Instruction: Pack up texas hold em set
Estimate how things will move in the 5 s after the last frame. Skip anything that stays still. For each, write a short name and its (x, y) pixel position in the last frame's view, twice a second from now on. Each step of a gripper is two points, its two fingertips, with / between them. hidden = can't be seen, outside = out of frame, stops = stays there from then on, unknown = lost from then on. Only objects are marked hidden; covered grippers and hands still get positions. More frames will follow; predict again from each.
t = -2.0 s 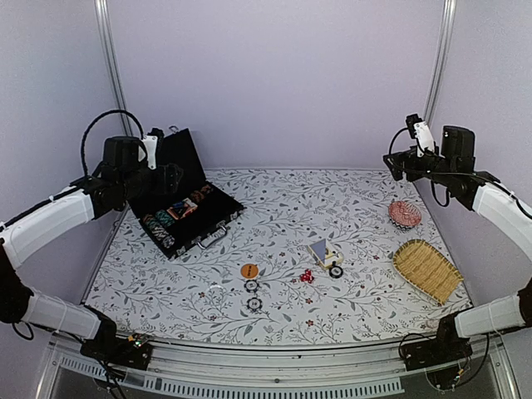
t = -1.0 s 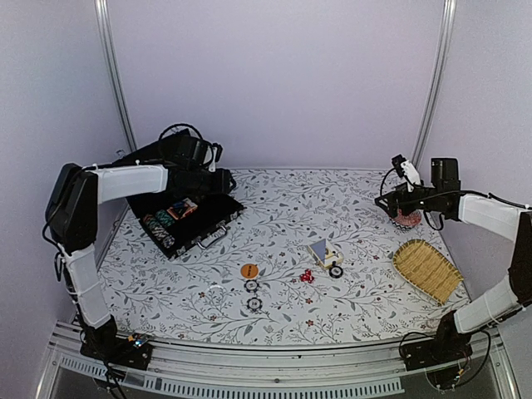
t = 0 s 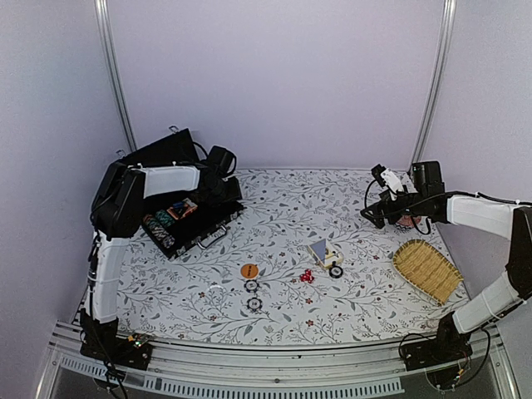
black poker case: (180, 195) (180, 195) (188, 194) (215, 190) (238, 193) (251, 196) (258, 198) stops
robot's left gripper: (225, 200)/(239, 196) (229, 203)/(242, 199) (236, 202)/(246, 200) (268, 213)/(278, 213) (288, 231)/(297, 232) (302, 240)/(311, 241) (307, 241)/(319, 246) (279, 213)/(292, 219) (229, 222)/(229, 222) (226, 231)/(226, 231) (220, 246)/(220, 246)
robot's right gripper: (361, 213)/(380, 196) (362, 213)/(381, 196) (363, 213)/(381, 196) (362, 216)/(381, 198) (361, 219)/(379, 201) (359, 221)/(377, 203) (357, 215)/(375, 197) (334, 195)/(345, 181) (300, 207)/(300, 206) (297, 217)/(297, 217) (295, 212)/(296, 212)

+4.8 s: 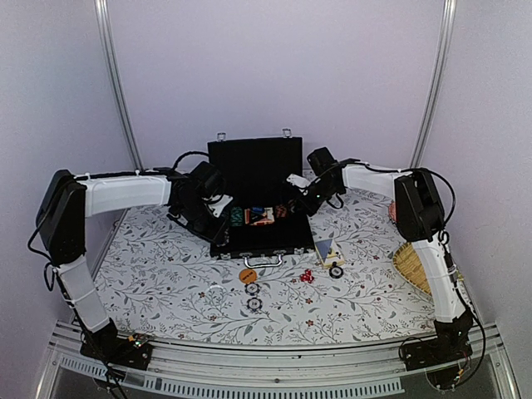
robot's left gripper: (222, 242)/(222, 242) (219, 247)/(219, 247) (210, 236)/(222, 243) (212, 237)/(224, 246) (213, 234)/(225, 245) (214, 235)/(226, 247) (207, 227)/(218, 240) (206, 223)/(218, 234) (200, 213)/(213, 225) (231, 241)/(243, 253) (239, 284)/(250, 294)
robot's right gripper: (296, 211)/(297, 210) (295, 219)/(296, 217) (294, 212)/(296, 209) (295, 216)/(297, 214) (295, 216)/(297, 214) (295, 216)/(297, 214) (295, 217)/(297, 214) (295, 217)/(297, 214) (297, 219)/(299, 216) (305, 229)/(307, 222) (316, 249)/(318, 241)

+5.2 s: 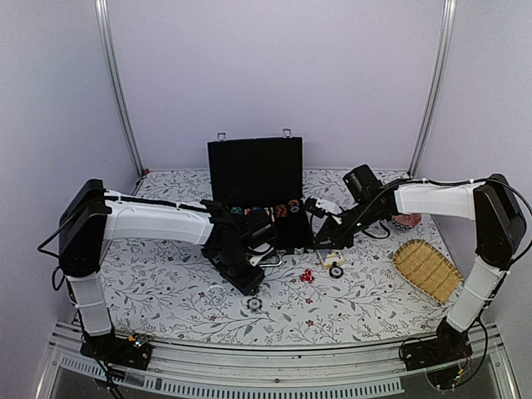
robot's left gripper: (242, 285)/(255, 294) (245, 283)/(259, 292) (245, 286)/(258, 294) (246, 289)/(260, 299) (251, 290)/(263, 298) (258, 267)/(268, 275) (222, 245)/(233, 251) (213, 232)/(224, 236) (214, 235)/(225, 239) (212, 233)/(228, 239) (207, 234)/(226, 240)

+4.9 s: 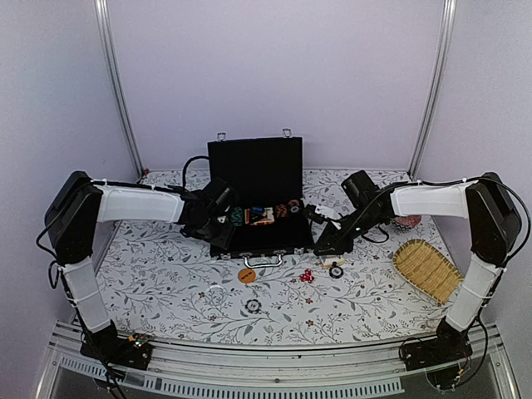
robot's left gripper: (209, 233)/(228, 240) (204, 240)/(221, 246) (206, 239)/(222, 244) (206, 236)/(221, 241) (202, 238)/(217, 244) (203, 232)/(217, 238) (197, 224)/(213, 230) (249, 255)/(260, 267) (256, 301)/(265, 319) (247, 296)/(255, 314) (248, 297)/(255, 310)
robot's right gripper: (316, 253)/(317, 246) (316, 255)/(318, 248) (316, 256)/(318, 250) (316, 259)/(318, 252) (315, 259)/(317, 252) (316, 260)/(317, 253) (317, 263)/(318, 257) (318, 259)/(320, 253) (332, 234)/(335, 228) stops

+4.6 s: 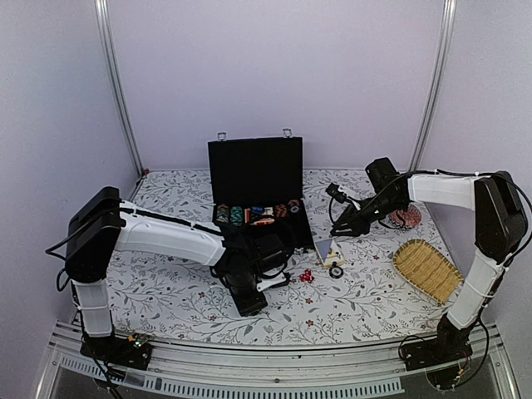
robot's left gripper: (246, 297)/(254, 314) (248, 297)/(255, 310) (248, 289)/(254, 300) (220, 226)/(230, 233) (213, 228)/(223, 233) (214, 231)/(224, 235) (211, 232)/(225, 237) (208, 232)/(225, 239) (205, 231)/(221, 238) (209, 234)/(224, 241) (209, 233)/(224, 239)

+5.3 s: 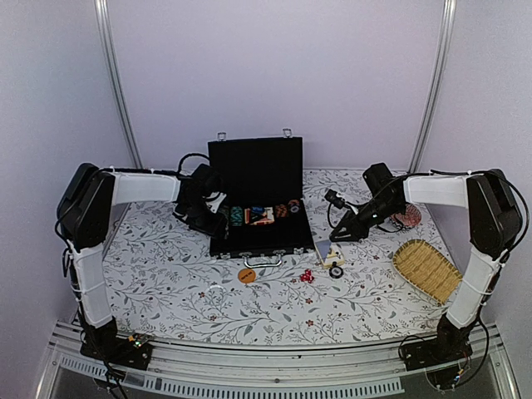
blue and yellow card box: (328, 253) (328, 253) (328, 253) (328, 253) (328, 253) (328, 253) (329, 252) (335, 249) (337, 248) (339, 247) (337, 242)
robot's left gripper: (208, 231)/(222, 236) (207, 231)/(222, 236) (204, 218)/(219, 223) (235, 233)/(250, 244) (243, 247)/(259, 256) (251, 247)/(268, 254) (254, 248)/(271, 255) (256, 249)/(272, 256) stops
robot's right gripper: (331, 240)/(334, 235) (331, 240)/(334, 235) (331, 240)/(334, 235) (331, 230)/(335, 221) (319, 236)/(328, 223) (318, 248)/(335, 231) (318, 257)/(335, 239) (328, 252)/(347, 234) (332, 252)/(347, 238) stops

